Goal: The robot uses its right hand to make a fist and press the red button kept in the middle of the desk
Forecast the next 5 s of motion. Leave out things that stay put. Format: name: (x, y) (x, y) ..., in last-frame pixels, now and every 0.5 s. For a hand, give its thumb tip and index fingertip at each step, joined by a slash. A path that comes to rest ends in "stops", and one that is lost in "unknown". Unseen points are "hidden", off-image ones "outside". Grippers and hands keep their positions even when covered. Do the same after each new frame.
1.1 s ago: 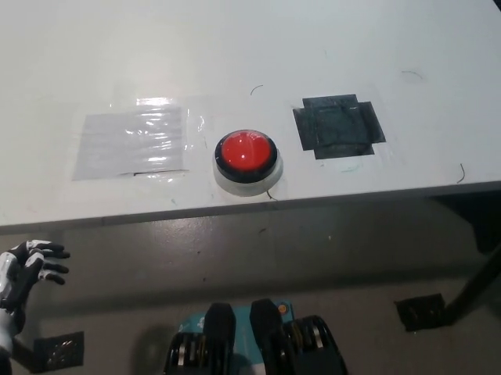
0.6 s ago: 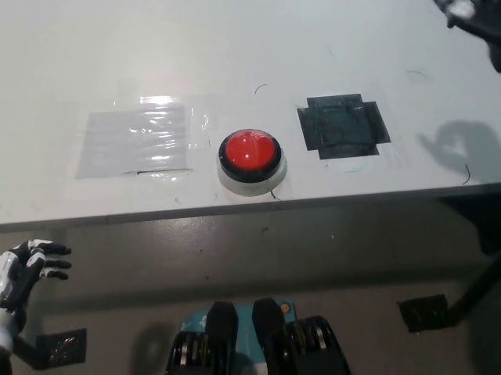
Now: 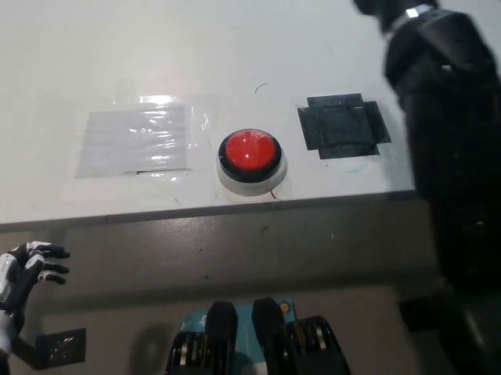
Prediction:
left robot hand: (41, 259)/(64, 249) (42, 255)/(67, 245) (45, 248)/(70, 237) (46, 238)/(71, 227) (44, 235)/(70, 223) (43, 234)/(69, 222) (43, 238)/(68, 226) (42, 242)/(67, 230) stops
right robot hand: outside (202, 32)/(214, 38) (203, 98)/(211, 112) (219, 130)/(227, 143) (224, 141)/(232, 153) (222, 133)/(229, 146) (221, 59)/(231, 75) (308, 12)/(320, 24) (423, 15)/(436, 15) (469, 77)/(481, 59) outside

